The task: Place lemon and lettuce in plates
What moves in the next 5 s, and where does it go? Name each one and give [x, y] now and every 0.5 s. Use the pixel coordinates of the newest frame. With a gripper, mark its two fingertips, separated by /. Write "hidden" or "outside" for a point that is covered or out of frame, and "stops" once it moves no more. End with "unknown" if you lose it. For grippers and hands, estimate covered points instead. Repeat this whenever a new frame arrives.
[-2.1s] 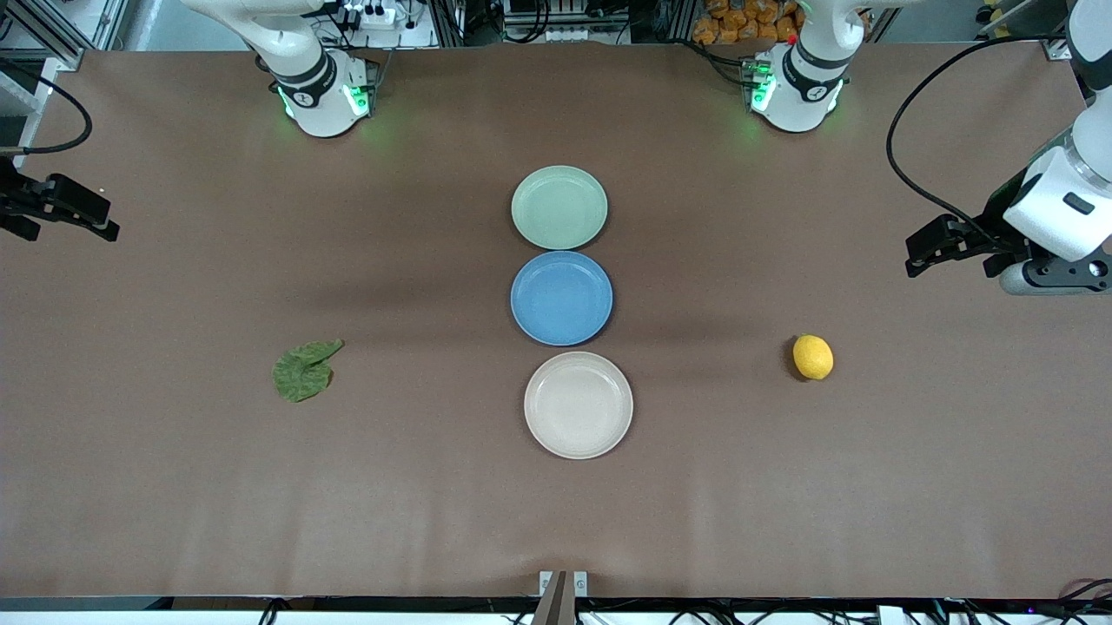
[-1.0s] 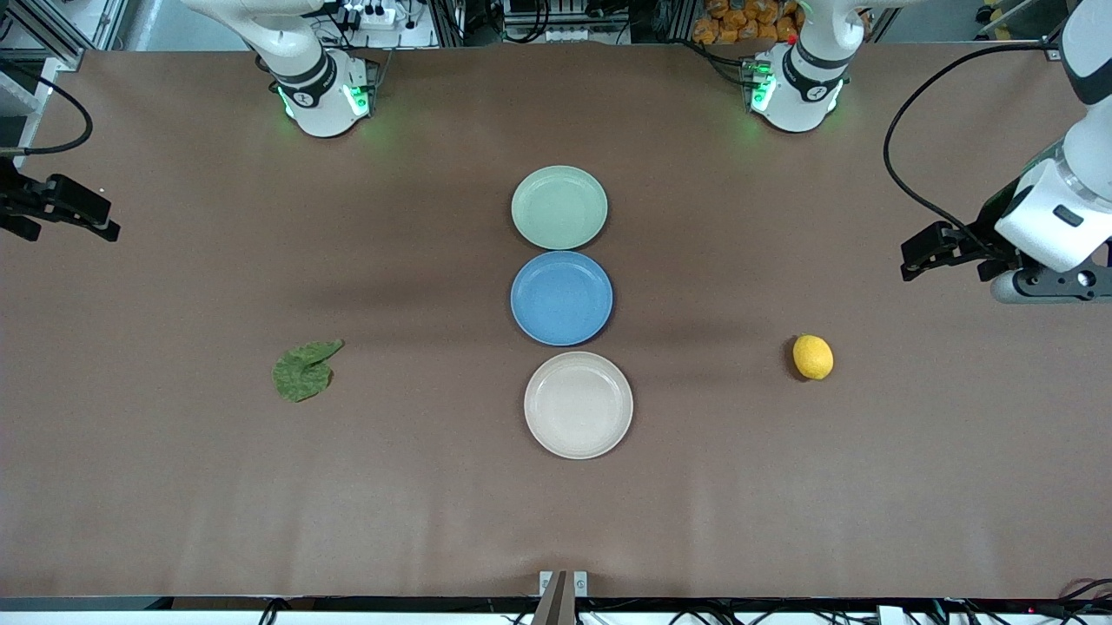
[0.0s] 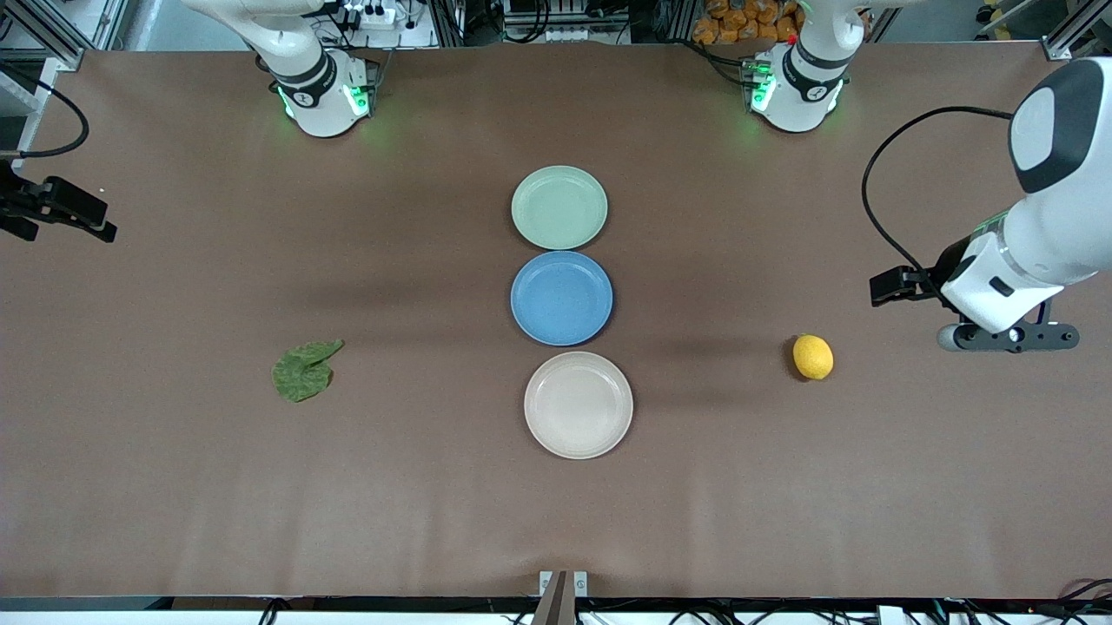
robot's left gripper: [875, 301]/[938, 301] [856, 322]/[916, 322] [840, 331]/[897, 331] [830, 338]/[885, 338] [819, 357]/[873, 358] [801, 368]/[852, 369] [800, 373]/[850, 373] [800, 373]/[849, 373] [795, 374]/[843, 374] [787, 373]/[834, 373] [784, 372]/[829, 371]
robot's right gripper: [39, 234]/[111, 236] [39, 257]/[108, 258] [74, 275]/[139, 275] [111, 295]/[173, 296] [159, 314]/[215, 317] [200, 331]/[250, 335] [244, 336]/[290, 345] [265, 348]/[311, 352] [273, 354]/[318, 345] stops

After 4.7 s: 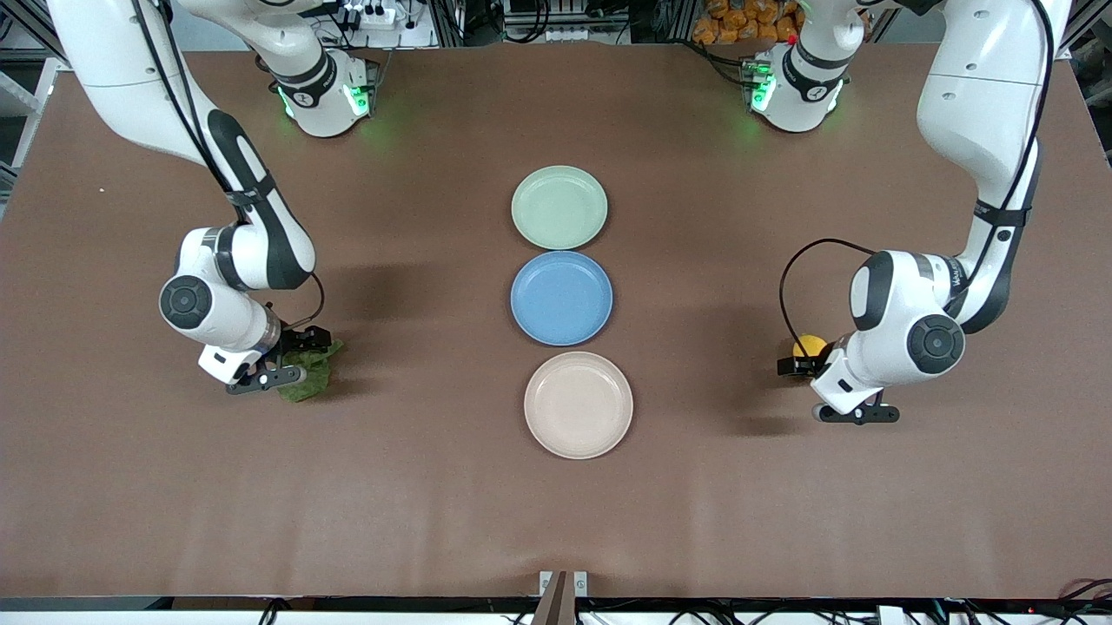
yellow lemon: [811, 356] [806, 347] [802, 349] [801, 349] [801, 349] [801, 349] [799, 351] [771, 362] [723, 368] [688, 366] [619, 385]
green lettuce leaf: [306, 370] [306, 370] [302, 370] [292, 370] [282, 355] [306, 335] [341, 309] [388, 272] [440, 232] [488, 199] [520, 183]
robot's left gripper: [784, 372]/[830, 371] [782, 369]/[827, 368] [782, 368]/[826, 367] [780, 359]/[824, 359] [776, 350]/[820, 350] [775, 349]/[815, 349] [778, 351]/[806, 351] [758, 367]/[787, 369] [705, 382]/[736, 386] [643, 370]/[674, 376] [602, 383]/[633, 390]
robot's right gripper: [278, 358]/[322, 348] [283, 357]/[322, 349] [304, 355]/[312, 353] [297, 358]/[298, 358] [286, 338]/[288, 338] [313, 318]/[314, 318] [357, 292]/[359, 292] [396, 255]/[397, 255] [461, 212]/[463, 212] [507, 185]/[509, 185] [540, 168]/[542, 169]

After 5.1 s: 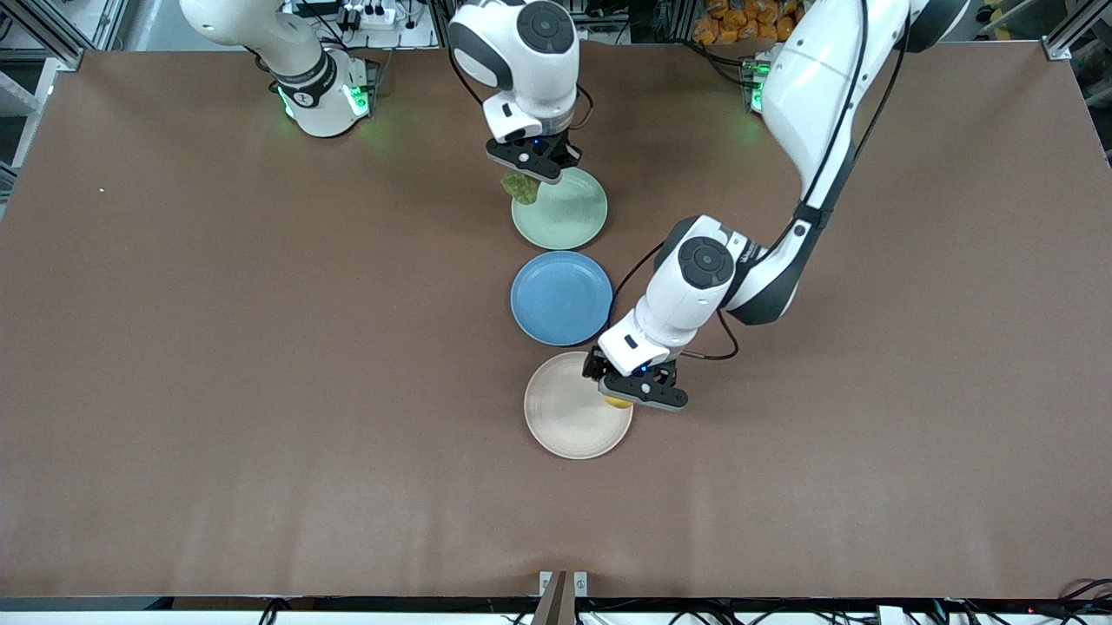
yellow lemon: [619, 385] [606, 395] [596, 395] [590, 403] stops
green lettuce leaf: [525, 181] [540, 192] [551, 208] [556, 215] stops
robot's left gripper: [597, 388]/[628, 396] [580, 399]/[609, 407] [572, 398]/[600, 406] [567, 397]/[604, 408] [561, 401]/[605, 415] [576, 401]/[625, 415] [648, 417]/[701, 434] [712, 398]/[768, 413] [790, 385]/[847, 393] [829, 359]/[891, 364] [873, 307]/[941, 310]
robot's right gripper: [544, 169]/[546, 170] [548, 162]/[571, 171] [524, 185]/[567, 200] [495, 221]/[540, 234] [442, 264]/[489, 275] [345, 309]/[396, 313] [266, 331]/[317, 331] [229, 330]/[281, 330] [226, 292]/[278, 292] [192, 286]/[248, 287] [120, 275]/[185, 278]

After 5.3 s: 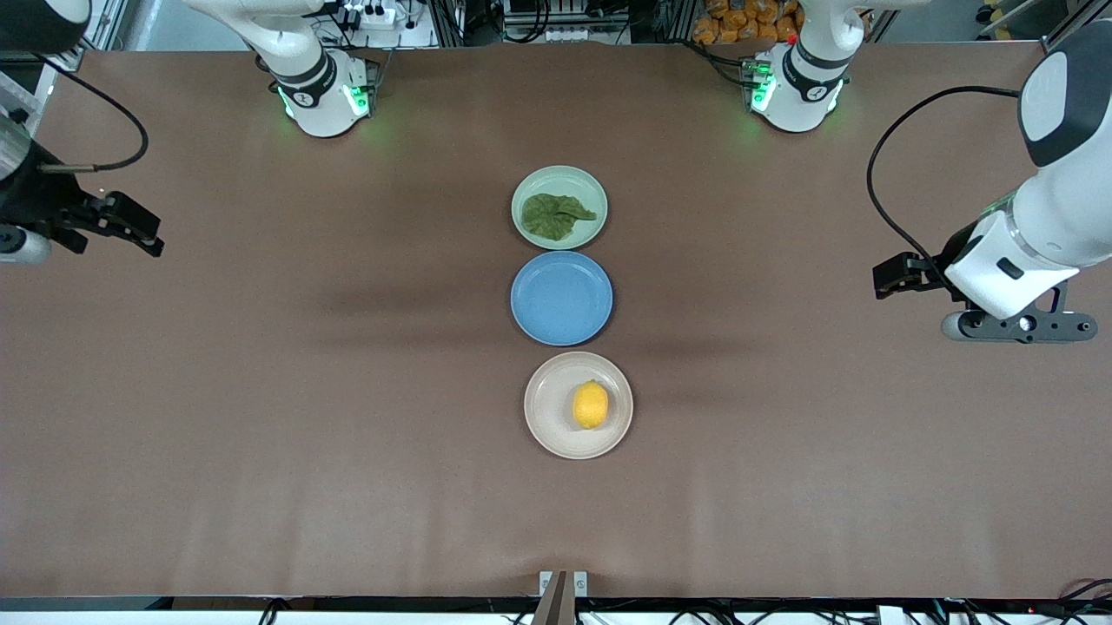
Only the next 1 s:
robot's left gripper: [879, 294]/[948, 295] [885, 277]/[956, 279] [889, 272]/[960, 274]
robot's right gripper: [88, 248]/[158, 251] [59, 222]/[133, 225] [60, 217]/[135, 221]

